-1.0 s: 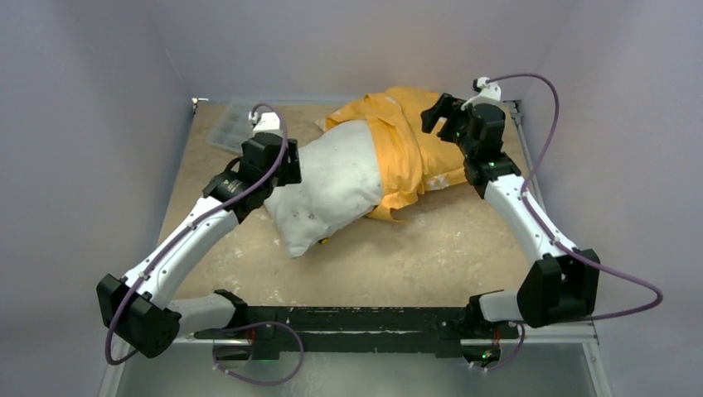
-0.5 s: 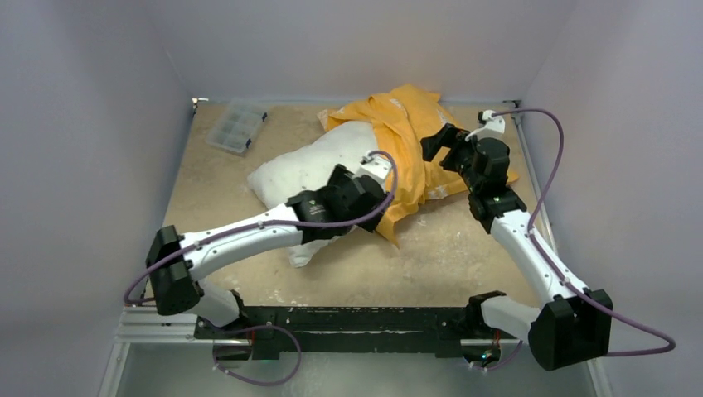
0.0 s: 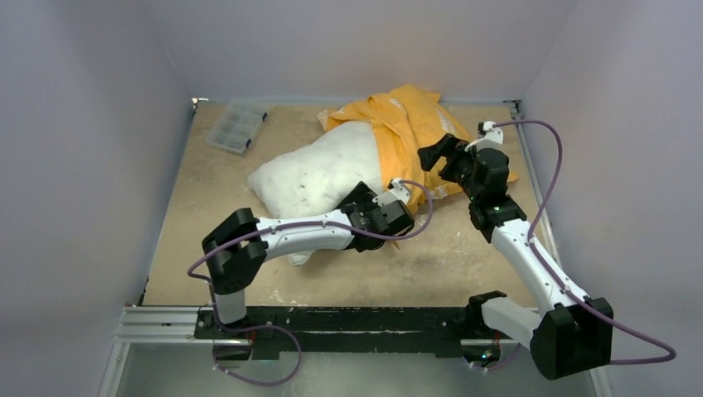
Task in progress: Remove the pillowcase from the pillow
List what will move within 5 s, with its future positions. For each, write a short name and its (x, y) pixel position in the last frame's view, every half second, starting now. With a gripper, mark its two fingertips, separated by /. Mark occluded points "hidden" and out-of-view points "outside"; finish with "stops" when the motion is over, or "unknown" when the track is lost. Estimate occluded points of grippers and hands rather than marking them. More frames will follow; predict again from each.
white pillow: (338, 174) (337, 171) (337, 168) (335, 166) (342, 164) (335, 166) (318, 161) (299, 159) (280, 148) (221, 162) (258, 131)
orange pillowcase: (411, 150) (413, 149) (416, 148) (412, 149) (427, 156) (442, 155) (456, 142) (475, 139) (507, 107) (532, 124) (534, 134)
robot's left gripper: (346, 203)/(370, 223) (348, 200)/(348, 200) (351, 190)/(351, 190) (335, 183)/(335, 183) (295, 169)/(295, 169) (281, 180)/(281, 180) (237, 166)/(237, 166) (217, 164)/(217, 164) (187, 133)/(187, 133) (173, 136)/(173, 136) (233, 86)/(233, 86)
robot's right gripper: (420, 149)/(445, 158) (402, 167)/(425, 173) (391, 190)/(413, 197) (399, 182)/(399, 182) (463, 149)/(463, 149) (486, 144)/(486, 144) (513, 108)/(513, 108) (531, 112)/(531, 112) (605, 40)/(605, 40) (611, 57)/(611, 57) (590, 52)/(590, 52)

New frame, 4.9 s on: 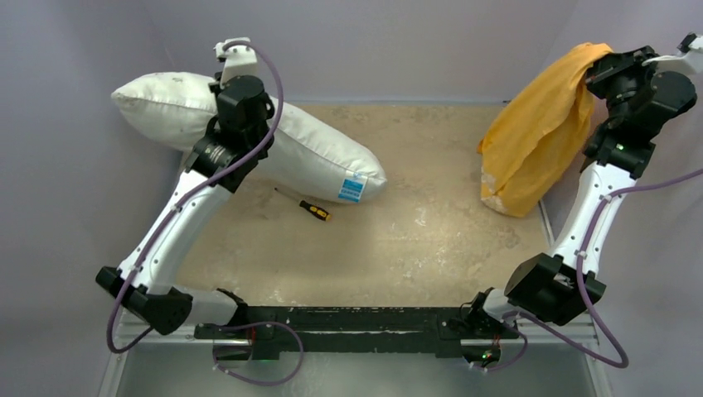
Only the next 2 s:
white pillow: (253, 135) (293, 123) (320, 180) stops
orange pillowcase: (538, 133) (504, 149) (482, 184) (465, 205) (467, 216)
robot's left gripper: (226, 92)/(226, 92) (271, 89)/(271, 89) (245, 152)/(281, 147) (190, 189)/(230, 180) (137, 204)/(181, 193)
robot's right gripper: (593, 51)/(593, 51) (553, 85)/(553, 86) (525, 113)/(536, 116) (503, 139)/(527, 161) (526, 129)/(558, 148)

